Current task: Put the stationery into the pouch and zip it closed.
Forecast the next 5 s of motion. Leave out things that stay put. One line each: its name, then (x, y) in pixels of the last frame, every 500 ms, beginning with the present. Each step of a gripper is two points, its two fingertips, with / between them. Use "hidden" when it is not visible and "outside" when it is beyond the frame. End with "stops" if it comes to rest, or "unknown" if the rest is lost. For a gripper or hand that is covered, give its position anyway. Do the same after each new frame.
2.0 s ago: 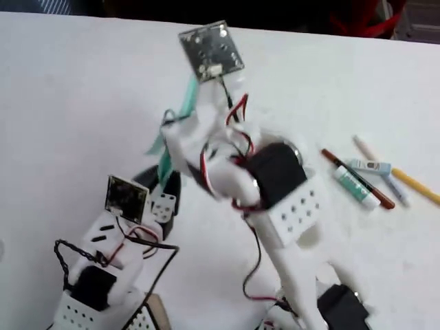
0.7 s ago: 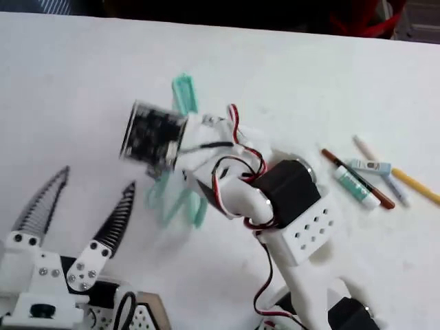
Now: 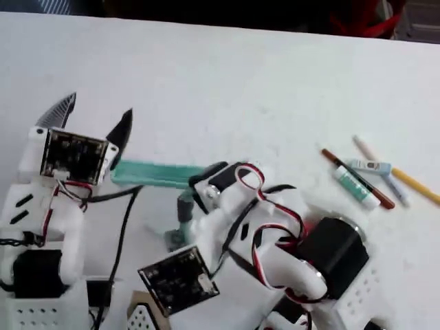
mesh zipper pouch with teal trim: (189, 194) (192, 193) (195, 211) (195, 220) (193, 219) (194, 216) (207, 182) (196, 164) (190, 163) (188, 160) (187, 157)
left gripper: (76, 92)/(131, 108) (76, 135)/(129, 169) (120, 163)/(160, 208) (152, 179)/(176, 232) (165, 174)/(184, 228) (175, 189)/(181, 216) (182, 192)/(181, 208) (176, 186)/(175, 199) (170, 186)/(171, 198) (167, 182)/(169, 192) (164, 175)/(169, 183)
right gripper: (190, 182)/(199, 174) (202, 182)/(206, 174) (209, 209)/(215, 200) (213, 218)/(221, 208) (208, 221)/(216, 209) (210, 220)/(218, 209) (227, 215)/(233, 206) (251, 196)/(252, 187) (246, 164)/(249, 157) (226, 160)/(236, 148) (204, 163)/(221, 145)

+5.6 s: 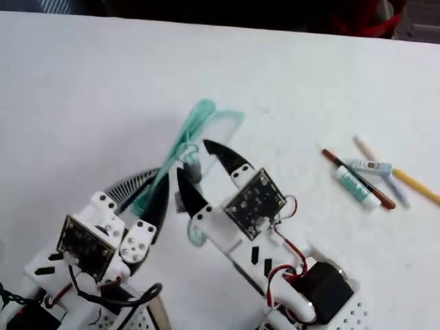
mesh zipper pouch with teal trim: (186, 153) (186, 153) (196, 196) (189, 214) (187, 222) (189, 213) (178, 210) (175, 211) (175, 208) (170, 213) (163, 220)
left gripper: (162, 168)/(168, 173) (162, 168)/(168, 173) (161, 171)/(197, 216) (148, 179)/(188, 224) (154, 189)/(184, 229) (185, 200)/(188, 227) (190, 204)/(188, 225) (192, 204)/(190, 220) (190, 203)/(188, 217) (176, 202)/(190, 225) (160, 200)/(192, 235)
right gripper: (178, 167)/(203, 140) (188, 163)/(207, 151) (188, 201)/(207, 180) (197, 221)/(214, 199) (199, 235)/(215, 212) (194, 241)/(207, 219) (222, 204)/(235, 186) (254, 164)/(265, 147) (238, 170)/(246, 155) (225, 180)/(233, 163) (214, 191)/(222, 172)

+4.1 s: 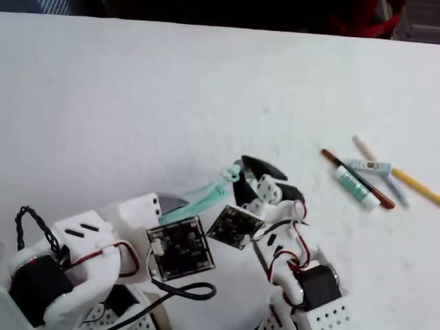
mesh zipper pouch with teal trim: (175, 208) (169, 214) (162, 221) (155, 228) (154, 225) (159, 209) (150, 208) (126, 215) (158, 204) (187, 193) (194, 181)
left gripper: (189, 203)/(188, 217) (173, 201)/(190, 227) (157, 200)/(192, 237) (154, 194)/(196, 241) (165, 189)/(188, 224) (166, 190)/(170, 201) (153, 185)/(162, 194) (102, 190)/(118, 196) (113, 181)/(150, 205) (144, 167)/(191, 206) (175, 157)/(207, 187)
right gripper: (234, 171)/(242, 156) (223, 182)/(231, 165) (211, 193)/(219, 174) (201, 213)/(209, 191) (198, 226)/(206, 204) (208, 200)/(217, 180) (208, 191)/(215, 176) (212, 189)/(219, 175) (233, 170)/(245, 154) (243, 153)/(259, 134) (233, 152)/(249, 128)

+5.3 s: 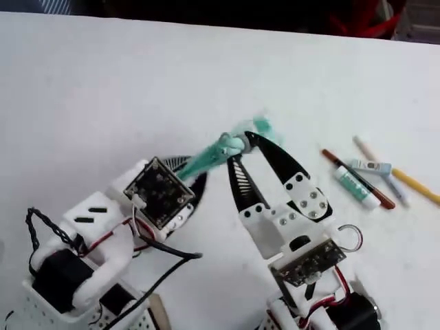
mesh zipper pouch with teal trim: (201, 166) (198, 162) (221, 154) (227, 149) (211, 147) (194, 145) (207, 144) (228, 143) (244, 143) (244, 143) (240, 144)
yellow pen: (419, 188) (419, 188) (419, 188) (419, 188) (419, 188) (419, 188) (419, 188) (419, 188) (419, 188) (418, 188) (412, 164)
left gripper: (193, 157)/(207, 171) (197, 154)/(206, 165) (202, 151)/(227, 180) (198, 147)/(230, 181) (186, 142)/(212, 164) (174, 137)/(194, 146) (190, 139)/(206, 149) (213, 143)/(226, 156) (232, 146)/(241, 162) (232, 146)/(241, 162) (225, 148)/(238, 162)
right gripper: (230, 157)/(245, 131) (258, 130)/(275, 108) (247, 142)/(264, 119) (249, 161)/(275, 138) (277, 166)/(318, 147) (304, 170)/(361, 156) (336, 176)/(385, 162) (370, 182)/(404, 166) (398, 187)/(419, 170) (402, 186)/(415, 175) (401, 157)/(410, 151)

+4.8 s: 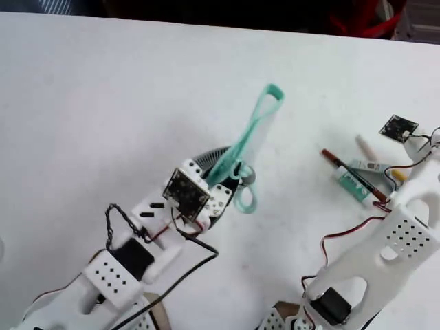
mesh zipper pouch with teal trim: (244, 143) (233, 145) (224, 147) (222, 150) (226, 154) (230, 158) (234, 161) (232, 155) stops
yellow pen: (418, 188) (403, 126) (365, 73) (264, 62) (259, 82) (254, 102) hidden (250, 159) stops
left gripper: (232, 146)/(241, 162) (216, 151)/(234, 162) (203, 156)/(228, 163) (200, 158)/(227, 166) (203, 161)/(230, 169) (207, 164)/(232, 172) (208, 166)/(237, 178) (208, 165)/(230, 168) stops
right gripper: (405, 185)/(412, 178) (394, 115)/(406, 110) (360, 55)/(376, 51) (257, 40)/(279, 37) (251, 60)/(270, 57) (245, 81)/(261, 76) (259, 108)/(298, 109) (338, 107)/(382, 113) (364, 159)/(393, 157) (366, 167)/(391, 164) (367, 169)/(388, 163)

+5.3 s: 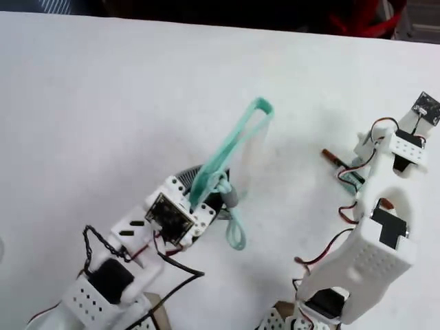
yellow pen: (250, 159) (250, 159) (250, 159) (250, 159) (250, 159) (250, 159) (250, 159) hidden hidden (256, 166) hidden
small light blue rectangular case: (370, 166) (369, 165) (368, 164) hidden hidden (309, 80) (253, 107) (238, 116) (239, 118) (246, 126) (229, 133)
left gripper: (208, 165)/(230, 168) (208, 165)/(230, 168) (208, 165)/(230, 168) (208, 165)/(230, 168) (208, 165)/(230, 168) (208, 165)/(230, 168) (208, 165)/(229, 169) (208, 165)/(230, 171) (208, 165)/(236, 178) (207, 167)/(236, 179) (201, 167)/(229, 180)
right gripper: (367, 171)/(386, 162) (367, 170)/(383, 161) (366, 168)/(377, 159) (370, 159)/(381, 151) (369, 89)/(387, 87) (296, 65)/(318, 63) (241, 99)/(260, 90) (224, 108)/(241, 97) (224, 108)/(242, 100) (233, 114)/(250, 107) (214, 123)/(230, 113)

